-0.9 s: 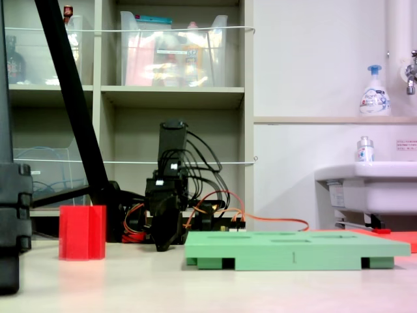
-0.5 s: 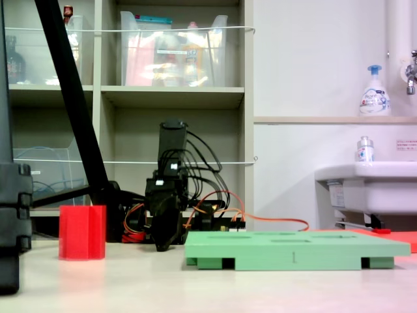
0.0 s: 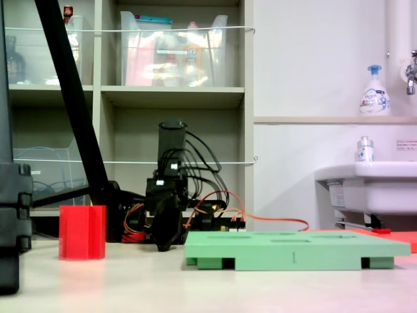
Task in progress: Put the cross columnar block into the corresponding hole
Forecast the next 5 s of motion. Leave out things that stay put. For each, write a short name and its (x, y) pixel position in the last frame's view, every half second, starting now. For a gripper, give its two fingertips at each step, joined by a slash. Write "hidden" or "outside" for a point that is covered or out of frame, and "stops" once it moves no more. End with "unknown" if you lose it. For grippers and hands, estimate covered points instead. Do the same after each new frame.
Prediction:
red cross-shaped block: (82, 233) (82, 233) (82, 233) (82, 233) (83, 232) (86, 231) (89, 230) (106, 206) (190, 181) (258, 181) (290, 191)
gripper: (170, 279)/(172, 259) (148, 251)/(150, 244) (139, 183)/(149, 184) (127, 183)/(133, 187) (120, 198)/(126, 210) (122, 208)/(128, 224) (125, 214)/(129, 228) (127, 197)/(137, 201) (170, 173)/(208, 168) (239, 181)/(284, 178) (258, 193)/(300, 192)

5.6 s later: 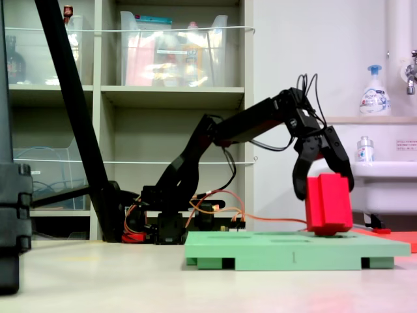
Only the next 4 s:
red cross-shaped block: (328, 204) (331, 214) (334, 225) (336, 231) stops
gripper: (283, 204)/(324, 200) (288, 213)/(329, 208) (291, 218)/(331, 214) (275, 224)/(339, 216) (238, 157)/(307, 141) (157, 128)/(176, 88) (149, 174)/(159, 145) (166, 273)/(168, 248) (170, 279)/(172, 259)

